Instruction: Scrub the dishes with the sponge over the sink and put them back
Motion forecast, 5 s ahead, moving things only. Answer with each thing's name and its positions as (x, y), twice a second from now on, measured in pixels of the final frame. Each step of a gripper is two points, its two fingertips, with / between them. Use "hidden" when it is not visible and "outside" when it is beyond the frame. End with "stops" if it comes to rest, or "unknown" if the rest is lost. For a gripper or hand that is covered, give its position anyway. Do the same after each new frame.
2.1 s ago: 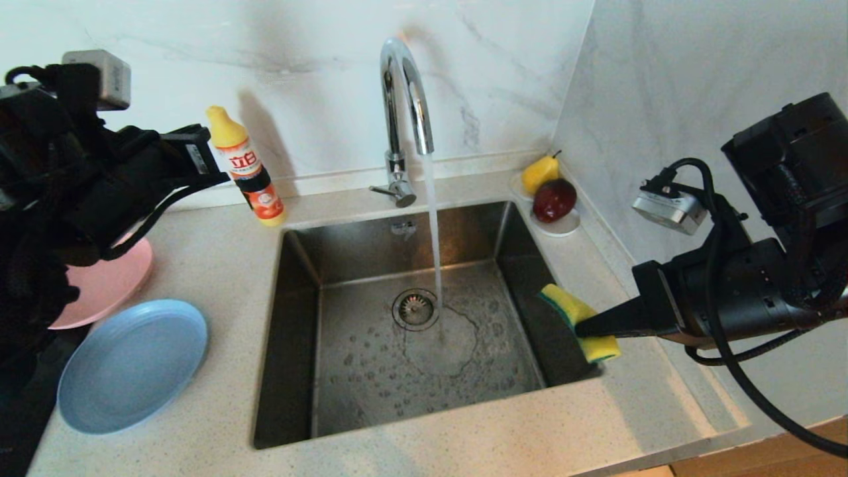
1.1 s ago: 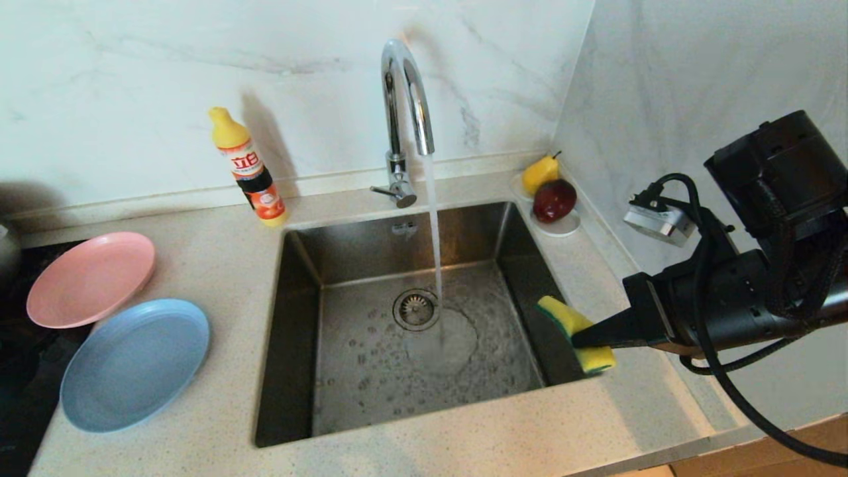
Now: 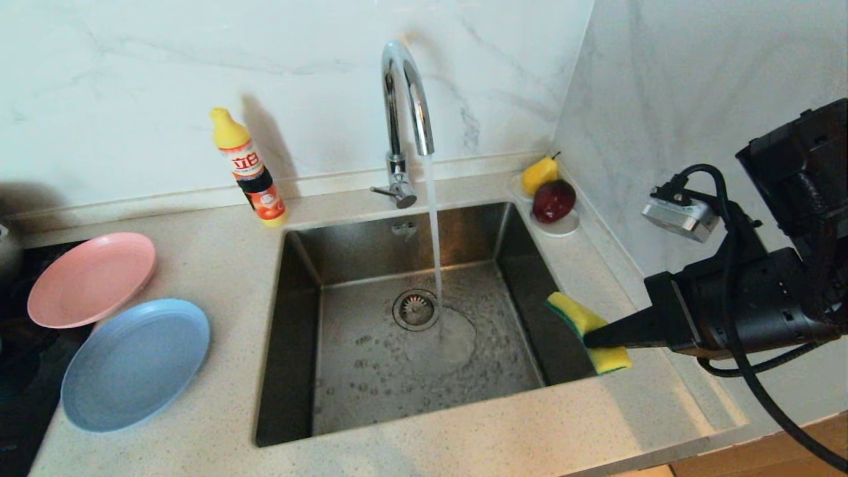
yellow and green sponge: (590, 333) (608, 342) (627, 351) (639, 376) (644, 393) (641, 386) (633, 368) (628, 352) (628, 343) stops
robot's right gripper: (585, 346)/(586, 346) (598, 344)/(599, 344) (628, 363)/(630, 362) (646, 397)/(648, 396) (640, 411)/(642, 410) (642, 409)/(643, 409) (632, 378)/(633, 377) (622, 365)/(623, 365) (622, 358)/(623, 357) (605, 360)/(641, 354) (586, 357)/(641, 349)

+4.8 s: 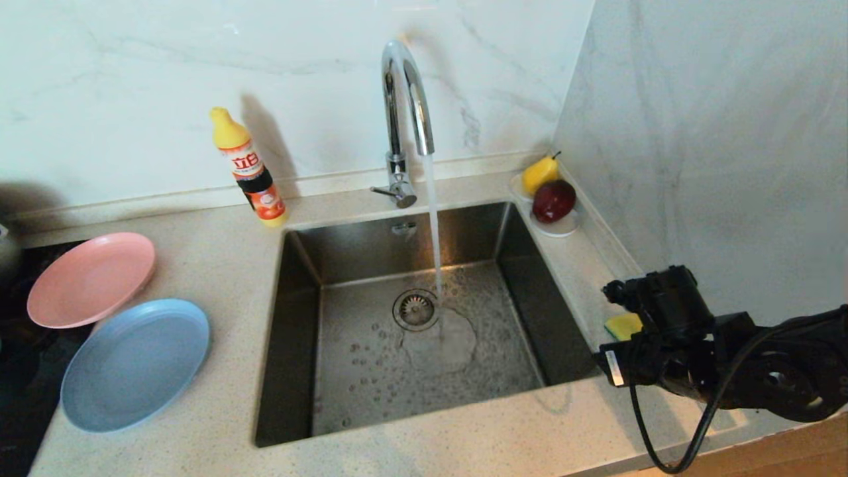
robot's right gripper: (592, 359)/(642, 350) (577, 353)/(637, 347) (571, 354)/(636, 351) (561, 352)/(628, 351) (568, 345)/(636, 344) (569, 329)/(638, 326) (580, 306)/(620, 303) (601, 267)/(602, 267) (670, 302)/(671, 300) (787, 400)/(787, 397) outside

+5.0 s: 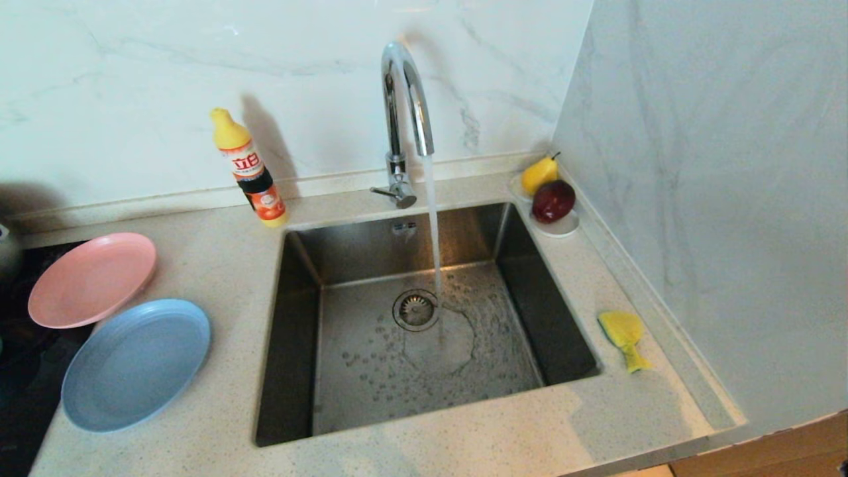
robot's left gripper: outside outside outside outside outside outside (71, 277)/(72, 277) (286, 242)/(286, 242) (360, 245)/(361, 245) (373, 210)/(373, 210) (376, 189)/(376, 188)

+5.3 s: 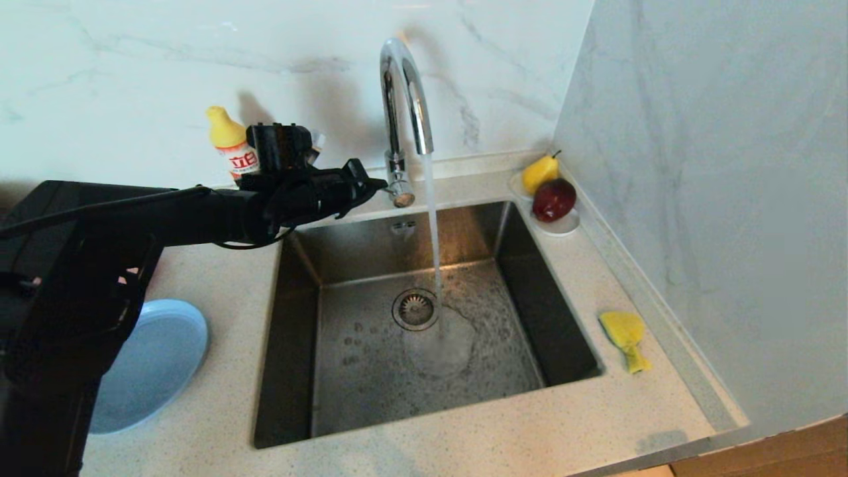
robot's left gripper: (379, 184)/(380, 183) (379, 188)/(380, 187) (372, 183)/(372, 183) (360, 173)/(361, 173) (258, 124)/(259, 123) outside outside outside outside/(3, 333) outside/(2, 359) outside/(15, 371)

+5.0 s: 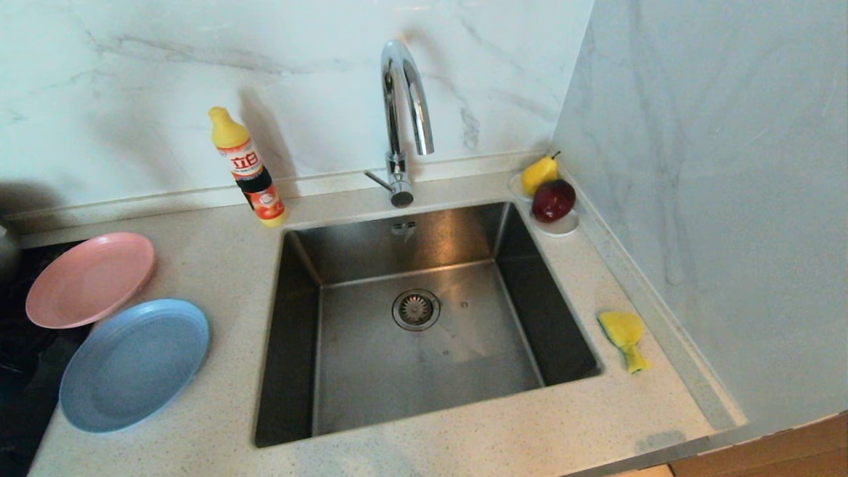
pink plate: (91, 280) (91, 280) (91, 280) (91, 280) (91, 280) (91, 280) (91, 280) (91, 280) (90, 279) (83, 276) (77, 270)
robot's left gripper: outside/(15, 371) outside/(18, 344) outside/(8, 320) outside/(23, 320) outside/(39, 320) outside/(43, 315) outside/(46, 315) outside/(43, 308) (11, 355)/(35, 324) (22, 337)/(23, 336) (23, 311)/(24, 310)

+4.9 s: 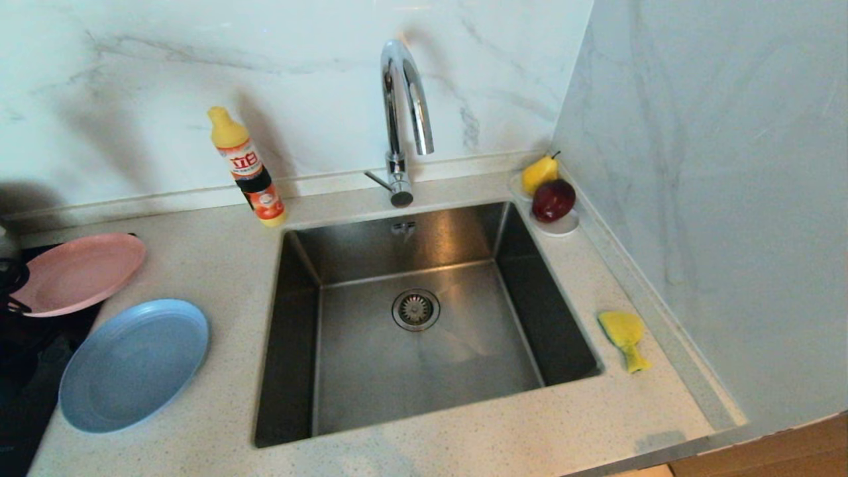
pink plate: (77, 274) (77, 245) (99, 256) (112, 275) (125, 295) (136, 313) (133, 323) (129, 334) (124, 347) (126, 355) (129, 366)
robot's left gripper: (23, 316)/(23, 316) (20, 282)/(20, 281) (40, 294)/(40, 293) (52, 314)/(53, 313) (62, 340)/(63, 340) (69, 353)/(70, 352) (69, 366)/(70, 365) (55, 377)/(56, 376) (53, 397)/(54, 396) (56, 406)/(57, 405) (62, 422)/(63, 421)

